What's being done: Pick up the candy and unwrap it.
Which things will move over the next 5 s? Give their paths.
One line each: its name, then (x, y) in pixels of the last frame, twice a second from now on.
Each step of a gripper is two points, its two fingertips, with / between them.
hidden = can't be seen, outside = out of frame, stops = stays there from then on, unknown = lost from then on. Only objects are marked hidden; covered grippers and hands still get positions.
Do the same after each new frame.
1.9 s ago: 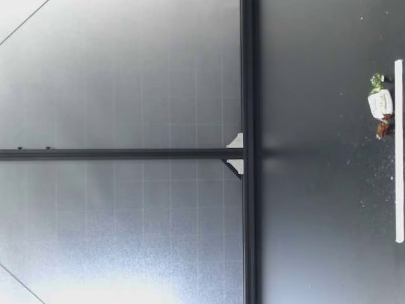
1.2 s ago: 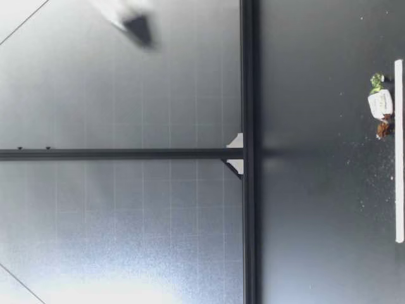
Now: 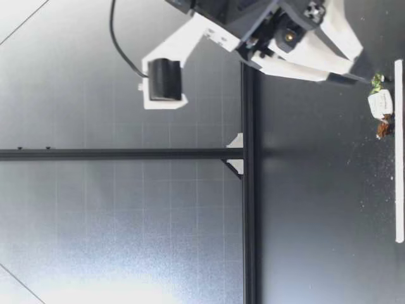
wrapped candy: (381, 105) (380, 106) (370, 111) (230, 141) (180, 172) (178, 174) (175, 175) (167, 172) (162, 170) (164, 168) (168, 165)
robot's left gripper: outside outside outside (133, 287)/outside (149, 210)/(167, 230) (151, 197)/(173, 218) (158, 191)/(167, 199) (164, 211)/(164, 211) (157, 213)/(157, 213) (166, 198)/(166, 198) (161, 209)/(161, 209)
robot's right gripper: (364, 77)/(334, 83) (381, 77)/(353, 82) (360, 83)/(360, 83) (229, 109)/(229, 109) (185, 137)/(185, 137) (181, 140)/(181, 140) (180, 141)/(180, 141) (184, 130)/(184, 130) (166, 117)/(166, 117) (165, 143)/(165, 143) (176, 114)/(176, 114)

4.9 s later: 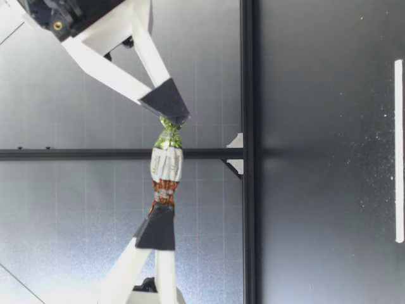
wrapped candy: (166, 164) (175, 171) (184, 177) (193, 184) (172, 183) (150, 183) (136, 183) (150, 187) (165, 190) (177, 192) (177, 185)
robot's left gripper: (159, 209)/(159, 209) (161, 198)/(161, 198) (162, 198)/(162, 198) (167, 209)/(168, 209) (127, 206)/(127, 206) (111, 209)/(111, 209) (111, 208)/(111, 208) (112, 213)/(113, 213) (112, 218)/(138, 230) (172, 213)/(166, 225) (185, 195)/(170, 197)
robot's right gripper: (176, 114)/(176, 114) (166, 132)/(166, 132) (171, 132)/(171, 133) (137, 130)/(147, 130) (83, 169)/(128, 162) (80, 175)/(130, 168) (96, 181)/(142, 174) (128, 177)/(130, 177) (142, 178)/(142, 178) (158, 182)/(158, 182) (157, 183)/(157, 183)

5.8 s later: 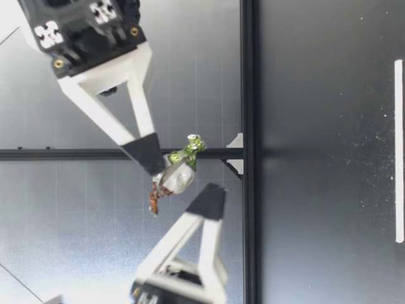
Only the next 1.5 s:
wrapped candy: (177, 174) (183, 168) (188, 162) (192, 158)
robot's left gripper: (211, 189)/(209, 186) (189, 173)/(183, 172) (216, 181)/(217, 176) unknown
robot's right gripper: (152, 165)/(152, 165) (164, 167)/(164, 167) (147, 155)/(148, 155) unknown

